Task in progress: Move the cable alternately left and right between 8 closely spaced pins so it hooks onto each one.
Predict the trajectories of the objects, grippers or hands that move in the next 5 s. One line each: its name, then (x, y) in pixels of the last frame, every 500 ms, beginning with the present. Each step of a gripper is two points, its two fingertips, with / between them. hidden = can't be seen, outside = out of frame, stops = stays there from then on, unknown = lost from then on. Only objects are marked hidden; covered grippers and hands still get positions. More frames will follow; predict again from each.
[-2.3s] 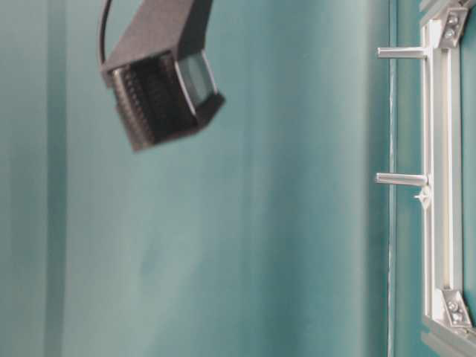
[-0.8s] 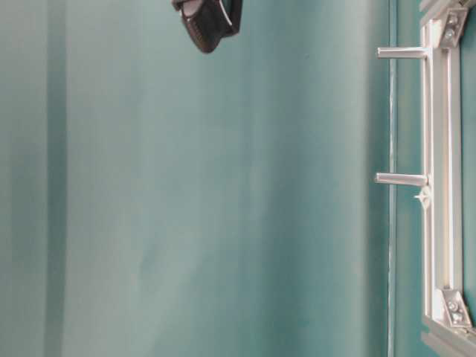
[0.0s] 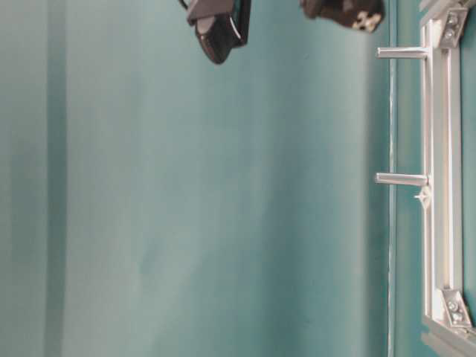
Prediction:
robot's right gripper: outside outside (469, 55)/(470, 34) outside outside outside outside outside outside outside outside

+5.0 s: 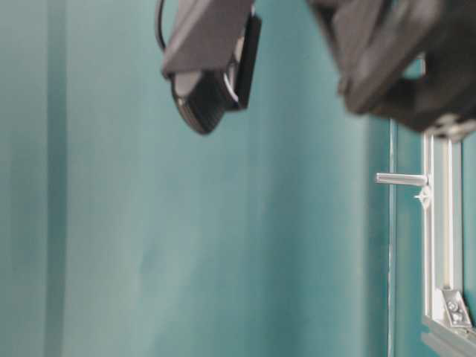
robot's right gripper: outside outside outside outside outside outside outside outside outside (458, 285)/(461, 261) (460, 336)/(464, 313)

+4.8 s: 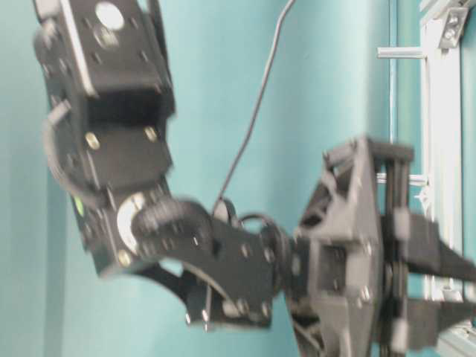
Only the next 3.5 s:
robot's right gripper: (463, 309)/(467, 285) outside/(465, 335) outside outside outside outside outside outside

